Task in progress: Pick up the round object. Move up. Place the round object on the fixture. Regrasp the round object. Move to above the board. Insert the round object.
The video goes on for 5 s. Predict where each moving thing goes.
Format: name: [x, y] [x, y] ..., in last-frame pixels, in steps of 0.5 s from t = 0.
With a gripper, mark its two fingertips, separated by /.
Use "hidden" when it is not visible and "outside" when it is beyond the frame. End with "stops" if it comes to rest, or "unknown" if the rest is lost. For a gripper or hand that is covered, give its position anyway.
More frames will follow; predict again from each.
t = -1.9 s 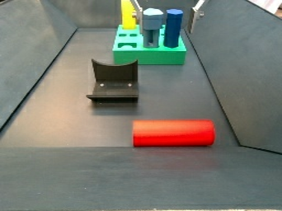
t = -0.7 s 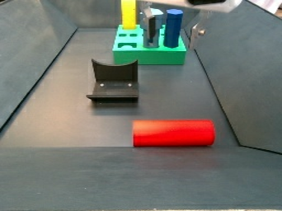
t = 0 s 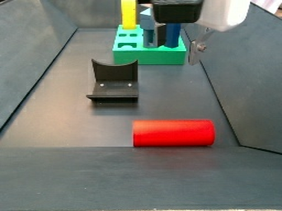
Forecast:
red cylinder: [174, 133] [174, 133] [174, 133] [174, 133] [174, 133] [172, 127] [169, 117] [168, 111] [170, 113] [171, 111] [174, 99]
gripper: [162, 46]/[191, 62] [165, 55]/[189, 76] [164, 86]/[182, 115] [169, 105]/[182, 137] [165, 111]/[176, 143] [163, 108]/[173, 137] [161, 109]/[170, 137] [163, 115]/[167, 128] [165, 114]/[169, 126] [166, 113]/[171, 125] [168, 100]/[173, 112]

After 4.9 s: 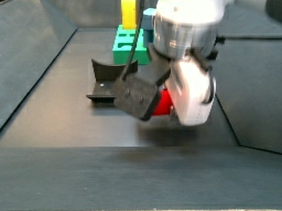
red cylinder: [174, 101] [176, 87] [182, 58] [184, 34] [157, 27] [135, 21] [126, 19] [117, 18] [112, 22] [114, 39] [114, 59]
gripper: [167, 103]/[172, 116] [169, 89]/[174, 101] [173, 66]/[179, 77] [173, 43]/[181, 54] [145, 30]/[155, 37] [129, 25]/[141, 30] [122, 23]/[137, 27] [104, 20]/[121, 23] [104, 19]/[121, 20] [106, 36]/[122, 36] [107, 66]/[121, 66]

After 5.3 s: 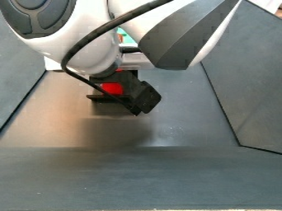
gripper: [106, 69]/[120, 69] [101, 69]/[126, 69] [94, 54]/[127, 54] [90, 29]/[126, 29] outside outside outside outside outside outside outside

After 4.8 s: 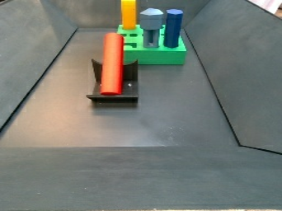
red cylinder: [112, 64] [112, 64] [112, 64] [112, 64] [112, 64] [112, 64] [112, 64] [113, 64] [115, 64] [115, 55] [114, 34]
gripper: outside outside outside outside outside outside [94, 1]/outside [98, 31]/[132, 27] [100, 51]/[131, 48] [108, 48]/[122, 46] [106, 23]/[121, 21]

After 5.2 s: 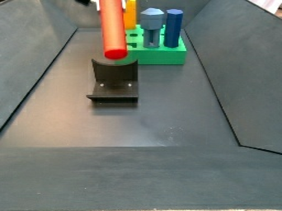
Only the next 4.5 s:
red cylinder: [113, 24] [112, 7] [120, 1] [132, 0] hidden hidden hidden [152, 2] [151, 5] [150, 10]
gripper: [105, 13]/[121, 12] outside outside outside outside outside outside outside outside outside

